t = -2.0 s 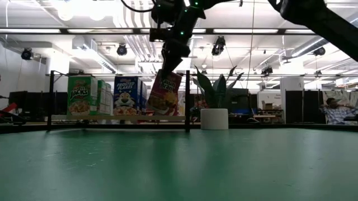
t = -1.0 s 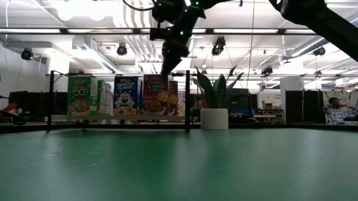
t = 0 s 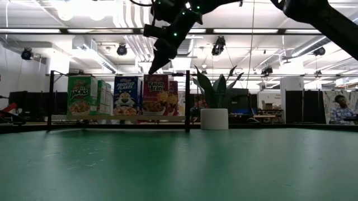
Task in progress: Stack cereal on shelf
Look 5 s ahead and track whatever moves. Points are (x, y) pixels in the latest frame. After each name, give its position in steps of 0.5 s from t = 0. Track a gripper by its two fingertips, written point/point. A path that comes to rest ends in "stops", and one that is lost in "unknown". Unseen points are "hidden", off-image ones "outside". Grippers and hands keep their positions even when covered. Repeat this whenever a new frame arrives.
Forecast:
purple Raisin Bran cereal box: (156, 95) (159, 95) (161, 95) (164, 95) stops
robot's right gripper: (149, 72)/(149, 72) (152, 76)/(152, 76) (156, 75)/(156, 75) (157, 76)/(157, 76) (158, 76)/(158, 76) (158, 76)/(158, 76) (158, 76)/(158, 76) (158, 75)/(158, 75) (157, 70)/(157, 70) (158, 71)/(158, 71) (159, 74)/(159, 74)

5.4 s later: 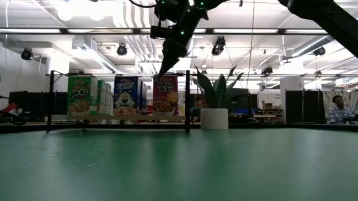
robot's left gripper: outside outside outside outside (125, 0)/(125, 0) (119, 9)/(119, 9) (102, 11)/(102, 11) (87, 14)/(87, 14) (82, 19)/(82, 19) (86, 39)/(86, 39) (85, 44)/(85, 44)
robot's right gripper: (160, 75)/(160, 75) (160, 75)/(160, 75) (159, 71)/(159, 71) (163, 46)/(163, 46) (174, 47)/(174, 47) (186, 57)/(186, 57) (212, 50)/(212, 51) (234, 47)/(234, 47) (255, 42)/(255, 42) (267, 44)/(267, 44) (273, 54)/(273, 54)

